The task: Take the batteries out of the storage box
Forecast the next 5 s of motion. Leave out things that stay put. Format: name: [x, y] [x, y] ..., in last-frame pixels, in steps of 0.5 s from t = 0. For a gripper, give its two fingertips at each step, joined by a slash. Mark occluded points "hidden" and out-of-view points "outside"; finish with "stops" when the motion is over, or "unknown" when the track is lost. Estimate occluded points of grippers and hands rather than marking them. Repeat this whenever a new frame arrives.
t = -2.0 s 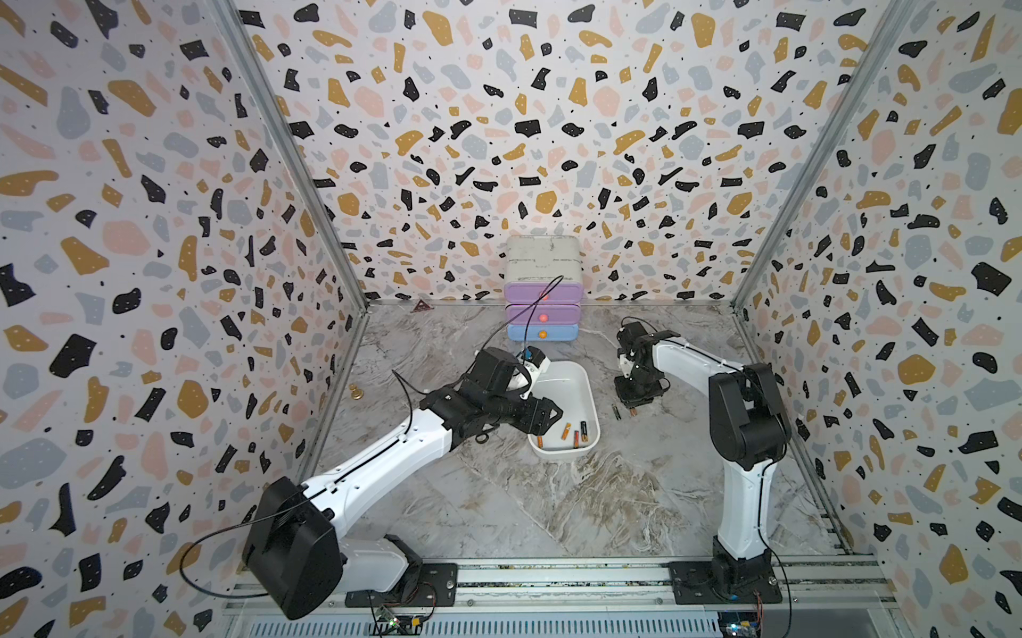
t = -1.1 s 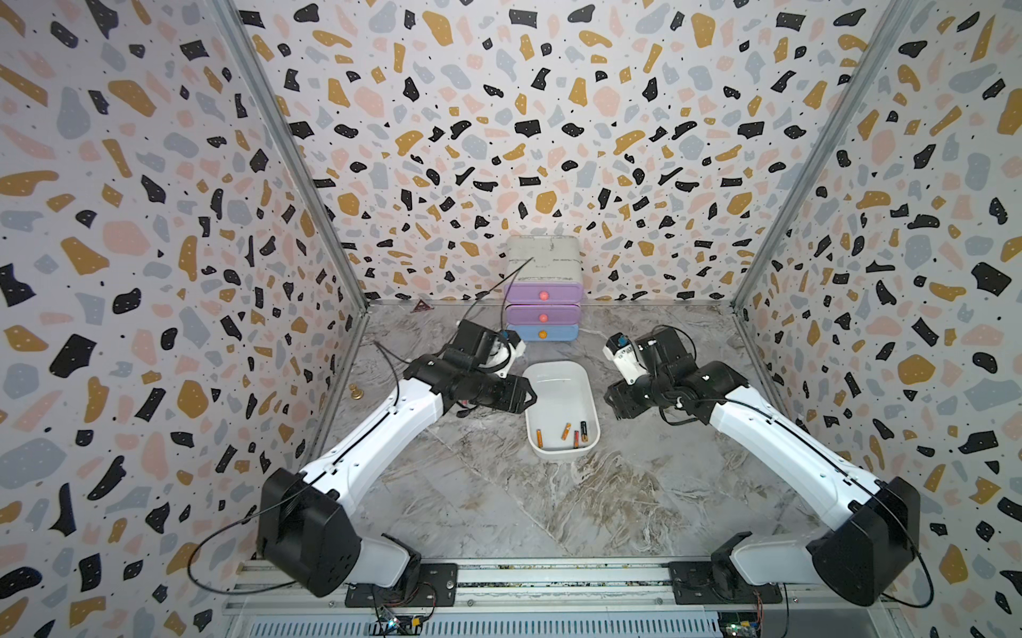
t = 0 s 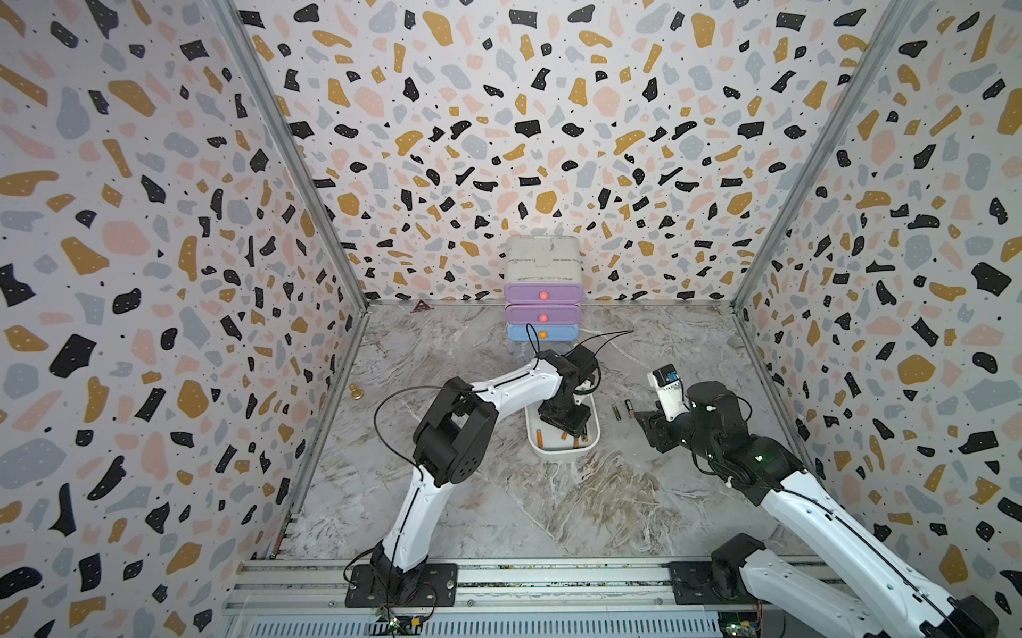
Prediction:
orange battery: [565, 432] hidden hidden hidden hidden hidden [460, 424] stops
robot's left gripper: [561, 426]/[580, 435] [557, 427]/[567, 433] [561, 415]/[563, 416] [544, 386]/[547, 387] [463, 410]/[466, 410] [464, 422]/[468, 422] [463, 425]/[474, 424] [460, 407]/[475, 406] stops
robot's right gripper: [636, 414]/[657, 404] [638, 412]/[660, 401] [638, 411]/[660, 401] [633, 414]/[655, 403] [594, 435]/[612, 418] [586, 427]/[604, 410] [567, 433]/[582, 417] [560, 449]/[571, 433] [560, 440]/[565, 430] [559, 425]/[559, 424] [561, 404]/[561, 404]

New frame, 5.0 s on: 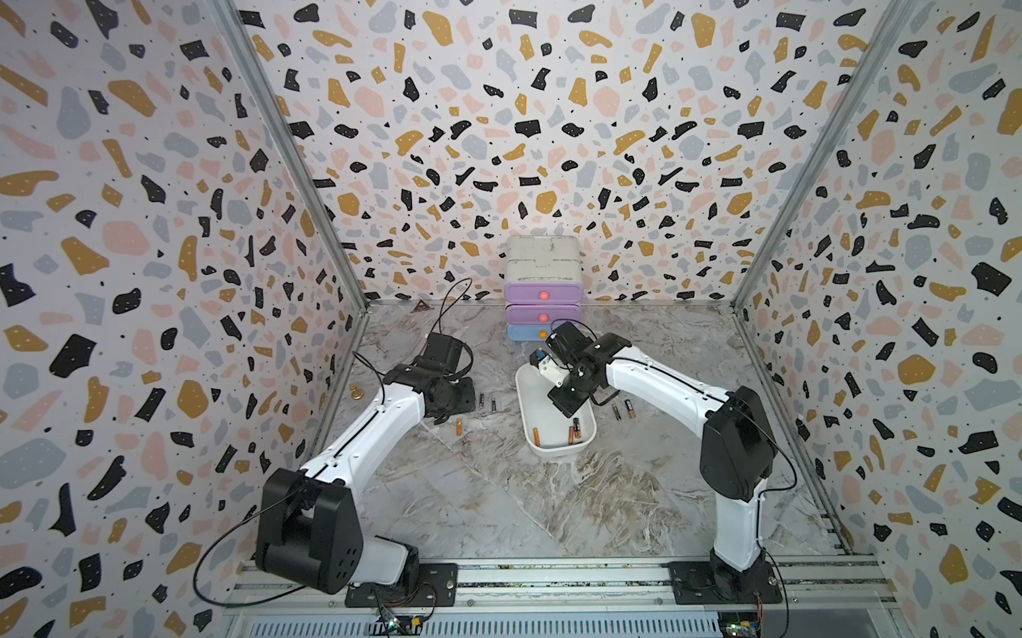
robot's right gripper: [560, 405]/[560, 405] [567, 418]/[576, 407] [566, 431]/[580, 417] [556, 426]/[570, 418] [550, 414]/[564, 406] [572, 418]/[587, 408] [574, 422]/[581, 417] [571, 416]/[579, 412] [569, 426]/[583, 418] [570, 427]/[577, 423] [569, 408]/[569, 407]

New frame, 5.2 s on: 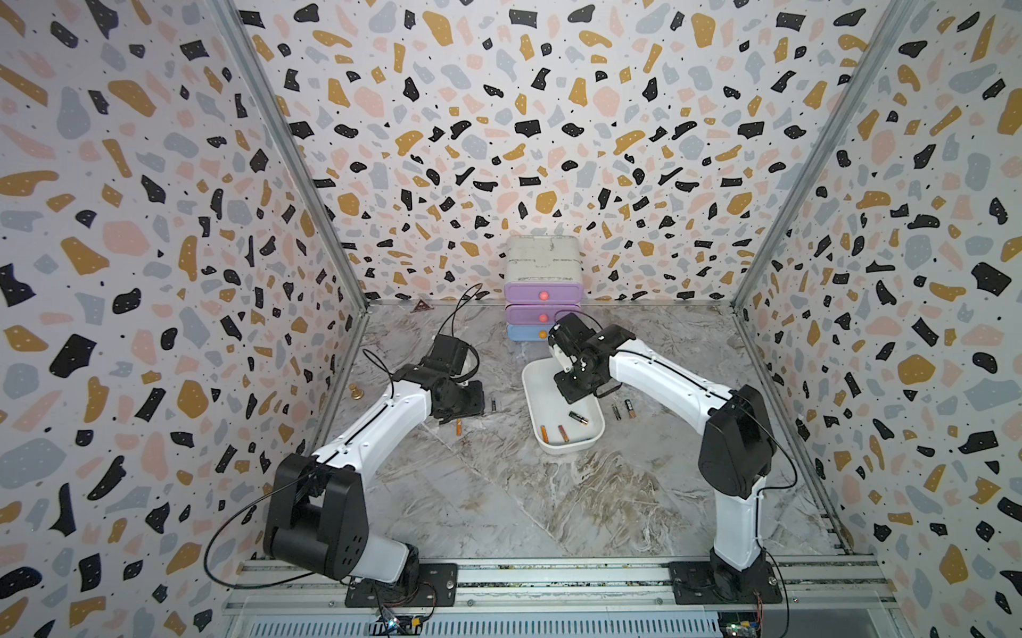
robot's right gripper: [572, 391]/[574, 391] [570, 428]/[583, 416] [571, 427]/[582, 416] [565, 418]/[578, 407] [564, 400]/[579, 389] [562, 407]/[576, 401] [559, 414]/[571, 411] [568, 430]/[581, 420] [574, 425]/[578, 422] [566, 412]/[570, 409] [634, 379]/[639, 378]

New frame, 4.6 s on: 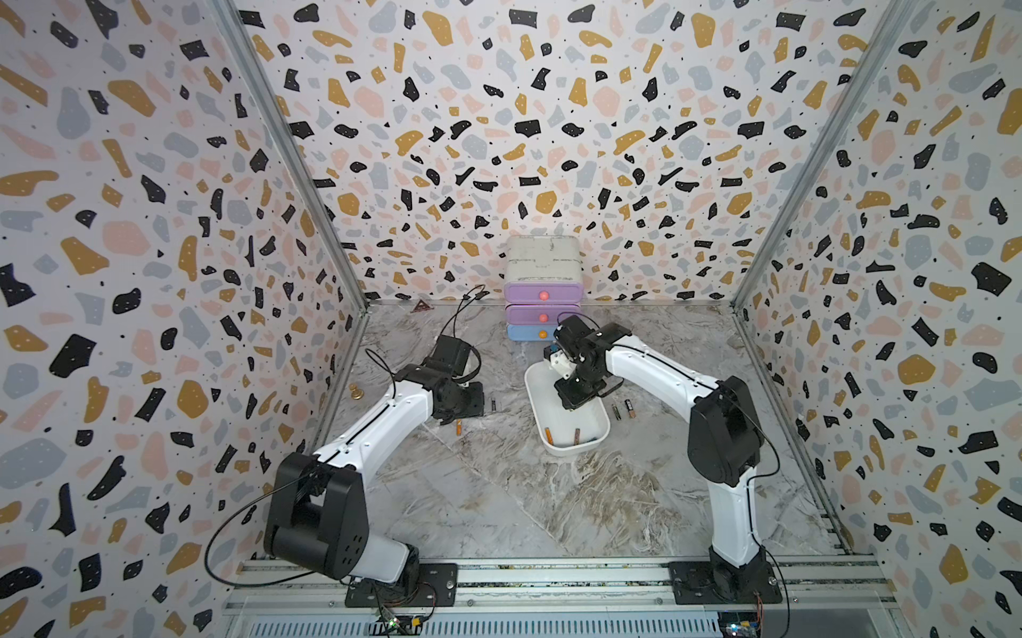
white storage box: [567, 405] [567, 405] [569, 405] [570, 405] [570, 405] [565, 409] [559, 415] [551, 424] [544, 432] [545, 433] [555, 427]
orange battery: [549, 435] [549, 435] [551, 434] [551, 434] [551, 434] [546, 437] [540, 442] [548, 451] [561, 458] [565, 435] [570, 414]
red battery: [577, 435] [578, 435] [579, 434] [580, 434] [580, 434] [573, 441] [563, 450] [560, 461] [559, 468] [562, 448] hidden
robot's left gripper: [465, 409]/[483, 407] [494, 412]/[511, 411] [516, 420]/[536, 418] [521, 408]/[543, 406] [525, 414]/[546, 412] [532, 409]/[544, 408] [528, 410]/[530, 410] [514, 410]/[516, 410] [513, 417]/[515, 417] [513, 418]/[515, 417] [527, 416]/[529, 416]
robot's right gripper: [566, 406]/[570, 403] [643, 383]/[649, 382] [649, 401]/[654, 399] [643, 407]/[648, 405] [638, 409]/[651, 406] [624, 374]/[641, 369] [585, 425]/[597, 418] [587, 425]/[598, 418] [572, 441]/[582, 432] [574, 435]/[584, 426] [577, 432]/[587, 423]

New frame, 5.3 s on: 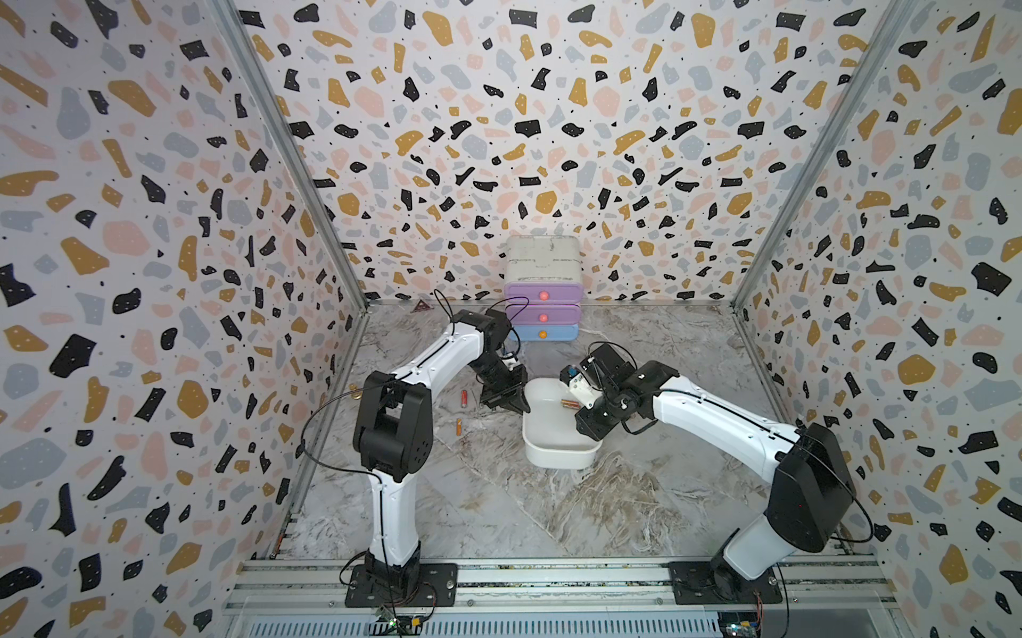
orange battery: [570, 405] [564, 389] [563, 383] [562, 384] hidden hidden hidden hidden hidden hidden hidden
robot's left gripper: [528, 413]/[530, 412] [525, 413]/[527, 412] [521, 409]/[527, 408] [511, 389]/[525, 386] [460, 386]/[481, 379] [463, 392]/[484, 386] [463, 393]/[483, 387] [464, 396]/[484, 390] stops
robot's right gripper: [578, 431]/[588, 422] [582, 428]/[592, 419] [584, 428]/[595, 418] [563, 404]/[574, 395] [560, 393]/[575, 385] [565, 392]/[582, 386] [553, 389]/[566, 388] [555, 391]/[567, 382] [553, 392]/[563, 380] [557, 392]/[564, 382] [563, 391]/[570, 380]

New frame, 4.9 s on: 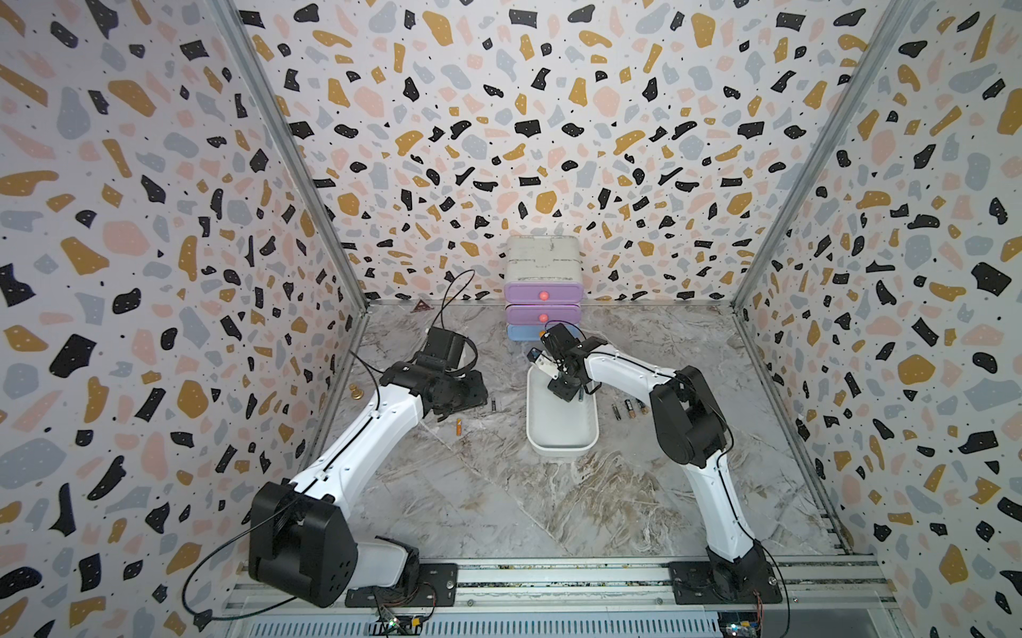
red battery: hidden hidden hidden hidden [634, 376] [660, 397] [661, 401] [659, 400] [659, 400] [659, 400] hidden
robot's right gripper: [562, 391]/[569, 381] [565, 393]/[569, 388] [567, 398]/[569, 396] [568, 401]/[570, 399] [607, 366]/[610, 365] [665, 395]/[669, 394] [656, 392]/[661, 392] [648, 386]/[662, 384] [572, 393]/[588, 386] [564, 391]/[580, 382] [574, 389]/[592, 382]

